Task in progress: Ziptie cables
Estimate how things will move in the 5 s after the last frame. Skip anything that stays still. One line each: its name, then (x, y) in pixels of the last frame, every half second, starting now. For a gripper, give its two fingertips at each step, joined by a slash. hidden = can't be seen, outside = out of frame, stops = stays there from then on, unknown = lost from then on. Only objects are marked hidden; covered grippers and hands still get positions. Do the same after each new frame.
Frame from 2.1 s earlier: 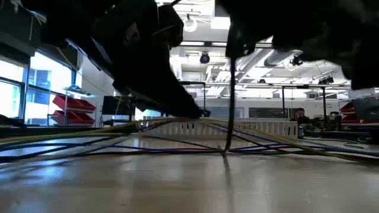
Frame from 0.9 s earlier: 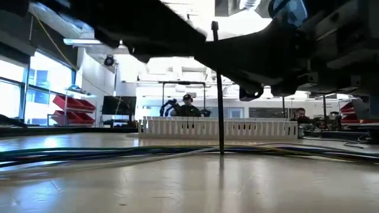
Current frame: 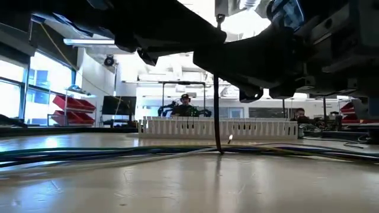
black zip tie: (216, 106) (217, 111) (218, 113) (221, 122) (222, 128) (224, 133) (227, 132) (233, 128) (247, 129) (269, 156) (265, 155)
left gripper: (224, 36)/(222, 38) (226, 44)/(224, 45) (228, 48)/(225, 49) (231, 73)/(228, 74) (232, 83)/(229, 84) (232, 93)/(229, 94) (233, 92)/(230, 94) (236, 88)/(234, 90) (243, 95)/(240, 96) (232, 120)/(225, 125) (220, 128)/(212, 117)
right gripper: (194, 57)/(198, 60) (199, 74)/(197, 85) (235, 61)/(231, 70) (240, 93)/(232, 85) (229, 109)/(223, 103) (219, 126)/(215, 122) (222, 131)/(219, 128) (232, 126)/(228, 123) (233, 105)/(230, 103) (216, 130)/(213, 125) (229, 120)/(223, 111)

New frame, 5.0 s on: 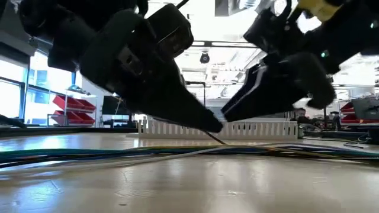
black zip tie: (265, 155) (259, 154) (260, 155) (267, 156) (268, 157) (265, 157) (257, 158) (248, 161) (275, 166) (329, 153) (340, 123)
left gripper: (220, 128)/(212, 117) (202, 128)/(202, 125) (195, 121)/(197, 118) (193, 120)/(195, 117) (196, 116)/(198, 113) (199, 114)/(201, 111) (199, 114)/(200, 111) (196, 114)/(198, 111) (196, 114)/(198, 111) (205, 99)/(207, 96) (256, 57)/(258, 51)
right gripper: (229, 120)/(223, 111) (303, 93)/(278, 87) (338, 102)/(311, 90) (301, 154)/(288, 147) (271, 142)/(264, 137) (316, 170)/(304, 165) (265, 176)/(242, 163) (274, 202)/(213, 166) (234, 196)/(200, 173) (235, 111)/(224, 98) (284, 21)/(280, 16)

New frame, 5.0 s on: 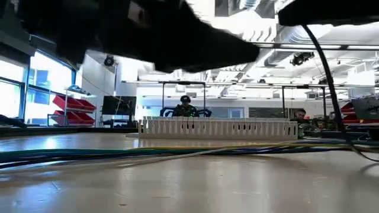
black zip tie: (340, 123) hidden (374, 50) (375, 52) hidden (329, 34) (306, 49) (279, 66) (268, 76) (262, 104) (256, 132)
bundle of multicoloured cables: (203, 151) (206, 152) (206, 153) (206, 153) (206, 153) (206, 153) (206, 153) (205, 152) (203, 150) (206, 138) (208, 126)
left gripper: (256, 57)/(258, 51) (378, 11)/(373, 7) (376, 11)/(371, 11) (378, 15)/(373, 16) (378, 36)/(377, 32) outside outside outside outside outside outside
right gripper: (284, 21)/(280, 16) outside outside outside outside outside outside (300, 132)/(292, 127) (290, 149)/(282, 145) (287, 127)/(280, 124) (285, 106)/(278, 102)

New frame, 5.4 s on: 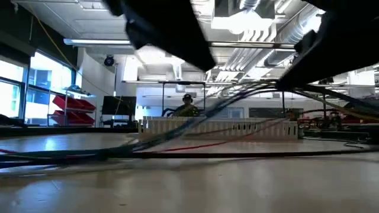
black zip tie: (252, 155) (242, 155) (237, 156) (249, 158) (282, 156) (296, 154) (295, 154) (289, 155) (278, 158) (269, 161) (268, 161)
bundle of multicoloured cables: (210, 117) (203, 140) (198, 154) stops
left gripper: (210, 69)/(214, 64) (169, 82)/(173, 78) (127, 100)/(133, 97) (102, 116)/(110, 112) (108, 114)/(116, 109) (177, 106)/(182, 102) (234, 120)/(237, 117) (241, 132)/(244, 128) (225, 115)/(228, 111) (211, 101)/(215, 97) (204, 103)/(208, 98)
right gripper: (283, 89)/(277, 85) (296, 96)/(280, 94) (332, 122)/(315, 119) (343, 152)/(333, 147) (272, 147)/(265, 144) (295, 122)/(290, 119) (352, 137)/(346, 133) (350, 153)/(342, 148) (287, 114)/(280, 109) (244, 90)/(235, 85) (285, 129)/(256, 114)

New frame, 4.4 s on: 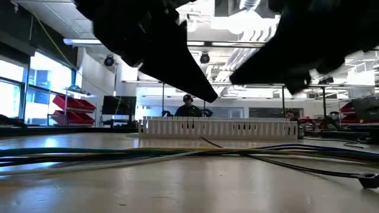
black zip tie: (269, 161) (268, 161) (267, 161) (264, 162) (258, 161) (260, 152) (278, 120) (277, 117) (273, 115) (263, 114) (253, 112)
left gripper: (212, 101)/(216, 96) (205, 102)/(209, 98) (198, 103)/(202, 99) (194, 104)/(199, 99) (194, 100)/(198, 95) (202, 85)/(206, 79) (268, 61)/(272, 54) (287, 72)/(289, 66) (291, 86)/(292, 80) (274, 105)/(276, 100) (257, 124)/(259, 119)
right gripper: (236, 82)/(231, 79) (277, 122)/(252, 108) (319, 161)/(273, 137) (330, 186)/(285, 164) (294, 181)/(278, 174) (269, 138)/(258, 127) (299, 65)/(295, 59) (296, 53)/(292, 48) (287, 53)/(283, 47) (267, 71)/(262, 62) (246, 89)/(242, 78)

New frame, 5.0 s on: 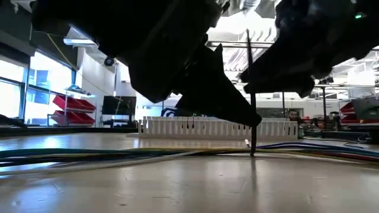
black zip tie: (253, 112) (254, 98) (255, 98) (255, 98) (255, 98) (255, 98) (256, 98) (262, 101) (267, 105) stops
left gripper: (257, 124)/(259, 119) (258, 124)/(260, 120) (259, 125)/(261, 120) (259, 125)/(261, 120) (259, 125)/(261, 120) (259, 125)/(261, 120) (258, 125)/(261, 120) (277, 104)/(266, 101) (262, 45)/(259, 41) (269, 45)/(267, 40) (275, 44)/(274, 39)
right gripper: (246, 89)/(242, 78) outside outside outside outside (265, 21)/(261, 17) (259, 28)/(255, 24) (259, 50)/(256, 46) (265, 62)/(261, 57) (273, 53)/(272, 42) (282, 43)/(284, 28)

